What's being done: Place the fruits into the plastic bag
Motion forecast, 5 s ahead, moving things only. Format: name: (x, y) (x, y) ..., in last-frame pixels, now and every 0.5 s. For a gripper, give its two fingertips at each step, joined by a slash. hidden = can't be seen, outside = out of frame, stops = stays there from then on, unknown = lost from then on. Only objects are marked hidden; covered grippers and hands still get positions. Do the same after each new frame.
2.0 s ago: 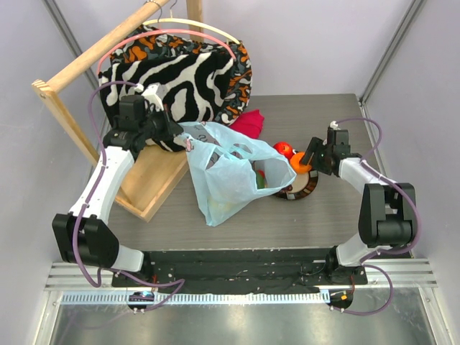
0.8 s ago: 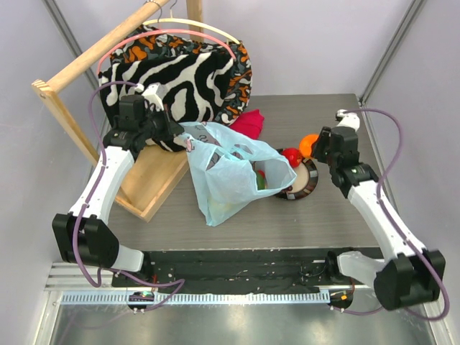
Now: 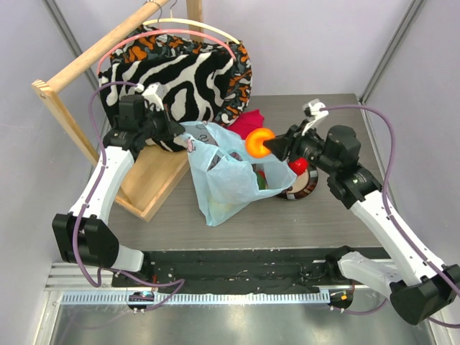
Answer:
orange fruit: (259, 143) (256, 166) (246, 178) hidden hidden (242, 202) (239, 202) (239, 202) (239, 203) (238, 203) (233, 203)
robot's left gripper: (184, 129)/(184, 129) (184, 129)/(184, 129) (184, 129)/(184, 129) (184, 129)/(184, 129) (184, 129)/(184, 129) (184, 129)/(184, 129) (184, 129)/(184, 129) (184, 129)/(184, 129) (184, 129)/(184, 129) (182, 128)/(182, 128) (174, 128)/(174, 128)
robot's right gripper: (267, 141)/(274, 138) (261, 163)/(269, 158) (253, 177)/(261, 172) (252, 185)/(259, 179) (250, 186)/(259, 180) (247, 185)/(261, 175) (241, 164)/(257, 157) (240, 149)/(255, 141) (260, 132)/(281, 130) (300, 135)/(317, 140) (290, 177)/(301, 181)

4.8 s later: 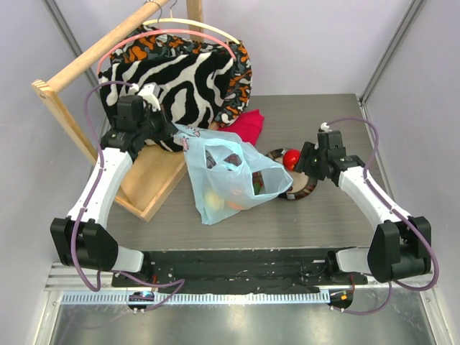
bunch of dark red grapes: (283, 186) (283, 186) (283, 186) (283, 186) (283, 185) (284, 182) (285, 179) (295, 175) (306, 148) (291, 140) (268, 162)
robot's right gripper: (294, 169)/(306, 173) (285, 183)/(293, 188) (285, 183)/(293, 187) (284, 186)/(294, 192) (284, 186)/(289, 189) (286, 183)/(289, 185) (290, 174)/(292, 175) (304, 165)/(306, 165) (320, 138)/(322, 138) (304, 117)/(305, 117) (276, 142)/(277, 141)

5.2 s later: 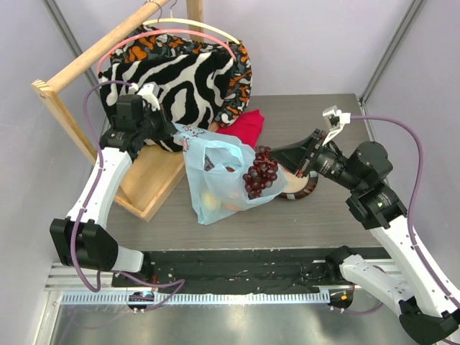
bunch of dark red grapes: (260, 172) (257, 174) (253, 175) (249, 177) hidden hidden (246, 187) stops
robot's right gripper: (270, 150)/(271, 150) (272, 155)/(273, 154) (234, 182)/(235, 181) (250, 166)/(252, 165) (229, 185)/(230, 184) (228, 185)/(240, 177) (239, 171)/(254, 163) (282, 145)/(303, 147) (292, 158)/(311, 161) (286, 156)/(304, 158) (287, 154)/(302, 155)

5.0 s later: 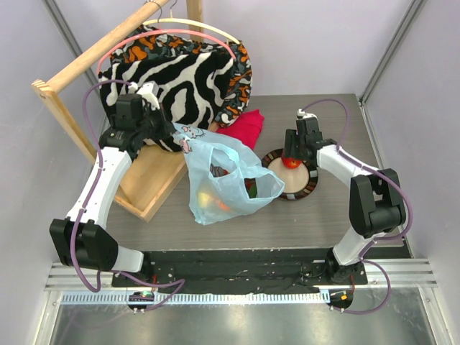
red apple: (292, 158) (286, 137) (249, 170) (255, 182) (247, 192) (245, 196) (249, 198) (249, 201) (249, 201) (247, 203) (250, 195)
robot's left gripper: (175, 128)/(176, 128) (175, 128)/(176, 128) (176, 128)/(176, 128) (176, 128)/(176, 128) (176, 128)/(176, 128) (176, 128)/(176, 128) (176, 128)/(176, 128) (176, 128)/(176, 128) (175, 128)/(177, 128) (170, 118)/(192, 121) (227, 130)/(245, 151)
robot's right gripper: (287, 154)/(302, 155) (284, 136)/(299, 135) (250, 167)/(260, 161) (253, 182)/(265, 173) (235, 192)/(247, 183) (235, 195)/(248, 184) (234, 190)/(252, 174) (245, 166)/(264, 151) (240, 174)/(253, 161) (253, 154)/(253, 154) (265, 139)/(265, 139)

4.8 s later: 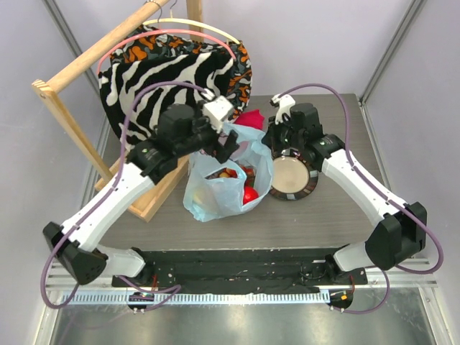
red apple: (249, 196) (253, 193) (252, 193) (251, 191) (257, 195) (257, 200) hidden hidden (246, 183) (244, 173) (222, 189)
bunch of dark red grapes: hidden hidden hidden (237, 187) hidden hidden hidden hidden hidden (229, 173) hidden
light blue plastic bag: (229, 172) (233, 173) (234, 173) (233, 173) (237, 171) (230, 173) (232, 173) (234, 173) (228, 163) (231, 150) (219, 163)
robot's left gripper: (219, 125)/(238, 144) (224, 141)/(238, 163) (218, 151)/(231, 172) (217, 165)/(217, 165) (196, 134)/(196, 134) (198, 138)/(220, 152) (198, 160)/(223, 164) (211, 165)/(220, 165) (204, 146)/(205, 146) (189, 126)/(189, 126) (184, 140)/(184, 140)
robot's right gripper: (263, 141)/(263, 140) (266, 137)/(266, 137) (269, 135)/(269, 135) (269, 135)/(269, 135) (275, 127)/(289, 125) (239, 155)/(258, 139) (250, 173)/(265, 156) (256, 165)/(263, 156) (268, 128)/(268, 128) (285, 115)/(285, 115) (268, 137)/(268, 137)

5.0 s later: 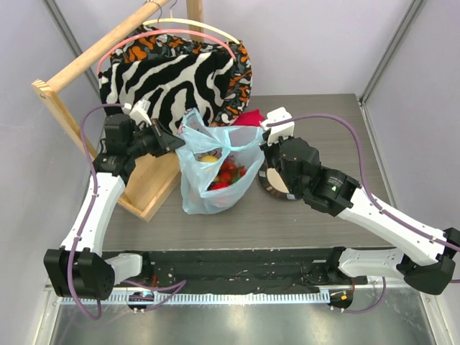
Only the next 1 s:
red apple: (220, 190) (245, 197) (245, 197)
light blue plastic bag: (218, 165) (229, 173) (229, 173)
robot's left gripper: (183, 142)/(184, 141) (166, 146)/(186, 144) (154, 137)/(176, 133)
robot's right gripper: (267, 138)/(267, 138) (249, 149)/(276, 137) (298, 119)/(324, 122)

